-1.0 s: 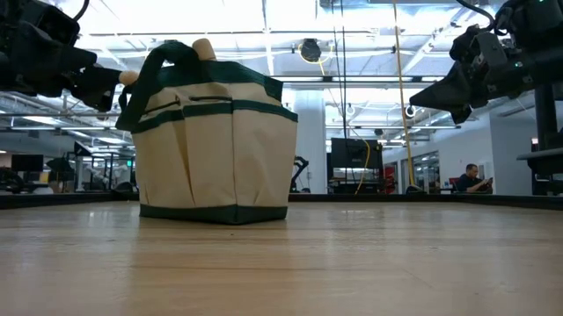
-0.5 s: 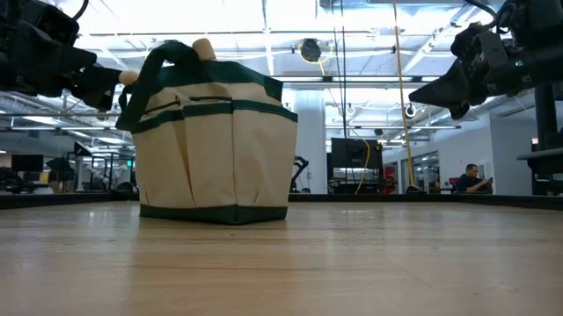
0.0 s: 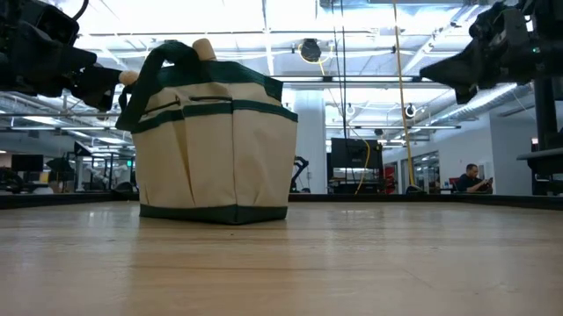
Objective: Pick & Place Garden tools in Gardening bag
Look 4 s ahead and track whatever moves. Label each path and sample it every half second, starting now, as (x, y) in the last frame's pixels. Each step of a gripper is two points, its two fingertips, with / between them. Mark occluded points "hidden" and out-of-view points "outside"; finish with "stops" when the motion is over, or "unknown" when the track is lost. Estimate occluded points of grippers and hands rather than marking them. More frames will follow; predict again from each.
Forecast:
robot's right gripper: (418, 73)/(418, 73) (420, 90)/(420, 90) stops

